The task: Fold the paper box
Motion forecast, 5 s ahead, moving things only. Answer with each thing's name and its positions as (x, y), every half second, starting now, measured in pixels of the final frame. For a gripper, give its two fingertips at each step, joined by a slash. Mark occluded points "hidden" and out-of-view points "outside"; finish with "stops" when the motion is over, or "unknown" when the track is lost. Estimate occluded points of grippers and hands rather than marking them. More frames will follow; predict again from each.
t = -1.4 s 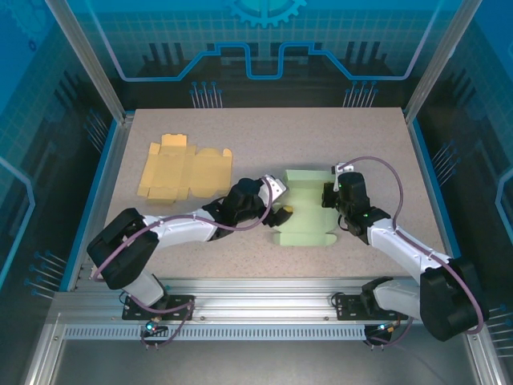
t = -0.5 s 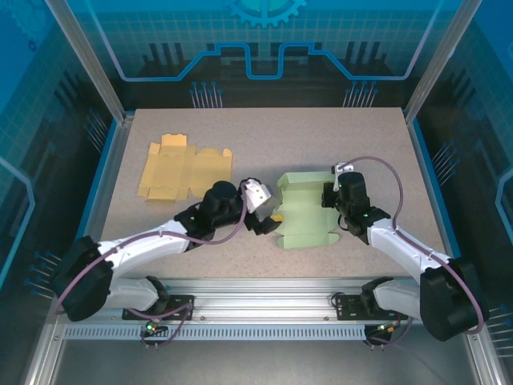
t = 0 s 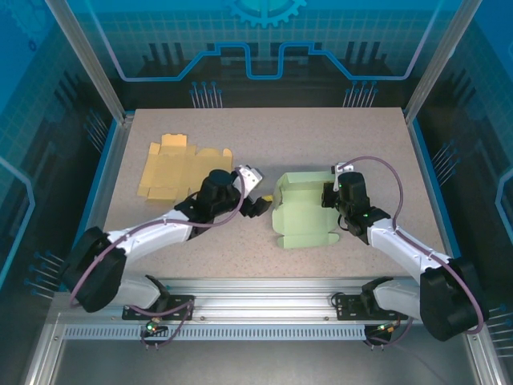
green paper box: (306, 210) (304, 206) (302, 202) (301, 197) (295, 201) (290, 204) (282, 204) (282, 209) (286, 218) (290, 227) (291, 227)
robot's left gripper: (254, 178)/(270, 196) (277, 179)/(290, 197) (280, 174)/(286, 179) (276, 168)/(278, 168) (269, 167)/(271, 167) (266, 175)/(267, 175) (252, 177)/(254, 177) (253, 184)/(256, 183) (241, 195)/(257, 193) (237, 210)/(257, 210) (248, 212)/(262, 212)
robot's right gripper: (328, 184)/(330, 184) (328, 184)/(330, 184) (328, 183)/(330, 183) (326, 178)/(328, 178) (319, 186)/(321, 186) (318, 186)/(320, 186) (307, 181)/(309, 181) (307, 183)/(308, 183) (312, 197)/(314, 197) (308, 202)/(310, 202) (308, 202)/(310, 202)

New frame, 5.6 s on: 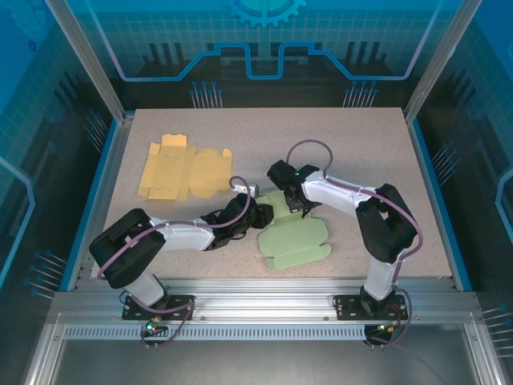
robot's left gripper: (258, 209)/(270, 209) (257, 207)/(269, 208) (249, 204)/(261, 205) (251, 207)/(267, 207) (248, 208)/(267, 209) (222, 208)/(245, 208) (215, 210)/(238, 209) (215, 211)/(240, 211) (213, 208)/(235, 207) (218, 213)/(235, 214) (228, 216)/(240, 217)
robot's right gripper: (307, 202)/(308, 202) (305, 202)/(307, 202) (302, 202)/(303, 201) (302, 202)/(304, 202) (299, 203)/(301, 202) (296, 215)/(297, 214) (300, 210)/(302, 209) (300, 212)/(304, 206) (284, 206)/(298, 193) (277, 188)/(304, 171) (341, 213)/(365, 212)

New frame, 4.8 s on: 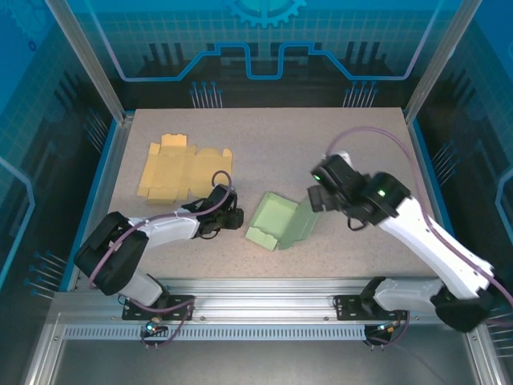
green paper box: (283, 221) (285, 219) (288, 216) (294, 213) (300, 210) (296, 202) (292, 194) (279, 193) stops
robot's left gripper: (224, 215)/(238, 216) (234, 217)/(245, 218) (253, 230)/(263, 232) (251, 217)/(264, 221) (263, 191)/(276, 203) (266, 200)/(272, 206) (257, 203)/(259, 204) (247, 209)/(248, 210) stops
robot's right gripper: (319, 194)/(354, 185) (325, 232)/(343, 234) (305, 193)/(320, 197) (337, 173)/(355, 179) (345, 213)/(372, 225) (345, 220)/(372, 231) (328, 226)/(353, 236) (304, 220)/(326, 230) (287, 214)/(305, 221) (282, 207)/(300, 212) (287, 212)/(307, 218)

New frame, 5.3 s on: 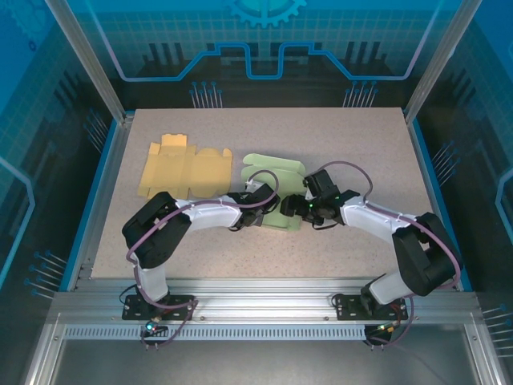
robot's left gripper: (246, 210)/(247, 210) (245, 209)/(247, 210) (246, 209)/(247, 209) (247, 208)/(248, 209) (247, 208)/(248, 209) (248, 208)/(250, 208) (245, 209)/(254, 211) (212, 202)/(232, 200) (204, 201)/(227, 197) (208, 200)/(231, 199) (223, 180)/(241, 184)
robot's right gripper: (284, 210)/(302, 216) (280, 206)/(297, 211) (288, 208)/(309, 214) (277, 205)/(294, 209) (282, 210)/(294, 212) (291, 213)/(294, 213) (299, 211)/(300, 211) (304, 211)/(306, 211) (303, 213)/(310, 210) (293, 207)/(313, 201) (300, 183)/(330, 181)

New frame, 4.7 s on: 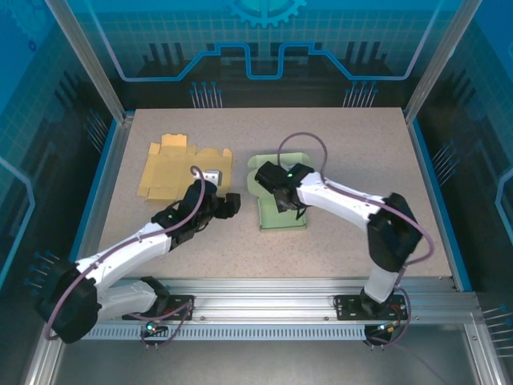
green paper box: (281, 192) (281, 192) (281, 192) (280, 188) (278, 184) (277, 182) (276, 187) (275, 192) (274, 200) (271, 212) (267, 219)
robot's left gripper: (212, 194)/(235, 196) (233, 174)/(250, 180) (241, 173)/(256, 178) (249, 176)/(253, 178) (255, 174)/(256, 174) (256, 166)/(256, 166) (255, 166)/(256, 166) (254, 182)/(255, 182) (257, 191)/(258, 191) (253, 203)/(254, 203) (249, 215)/(256, 218)
robot's right gripper: (290, 201)/(316, 195) (305, 176)/(333, 178) (299, 173)/(319, 174) (297, 173)/(308, 174) (299, 174)/(302, 174) (296, 167)/(299, 167) (293, 166)/(296, 165) (292, 177)/(295, 176) (293, 198)/(298, 198) (294, 210)/(295, 210) (291, 216)/(292, 216)

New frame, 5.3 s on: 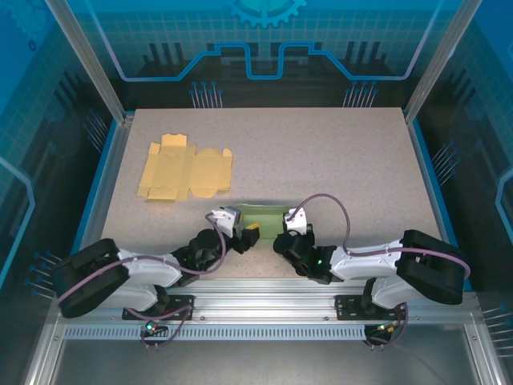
green paper box: (264, 224) (265, 233) (263, 241) (264, 241) (264, 241) (264, 241) (268, 240) (273, 231) stops
robot's left gripper: (243, 216)/(258, 224) (219, 204)/(240, 213) (248, 191)/(262, 198) (257, 208)/(266, 213) (255, 210)/(263, 214) (257, 220)/(264, 223) (261, 231)/(265, 233) (269, 215)/(274, 217) (245, 195)/(254, 197) (238, 217)/(246, 219) (238, 212)/(245, 213)
robot's right gripper: (289, 219)/(290, 219) (287, 223)/(288, 223) (280, 234)/(295, 230) (264, 250)/(293, 237) (272, 247)/(303, 233) (302, 215)/(334, 213) (300, 214)/(330, 215) (304, 213)/(333, 216) (300, 230)/(327, 235) (293, 229)/(319, 233) (290, 229)/(313, 234)

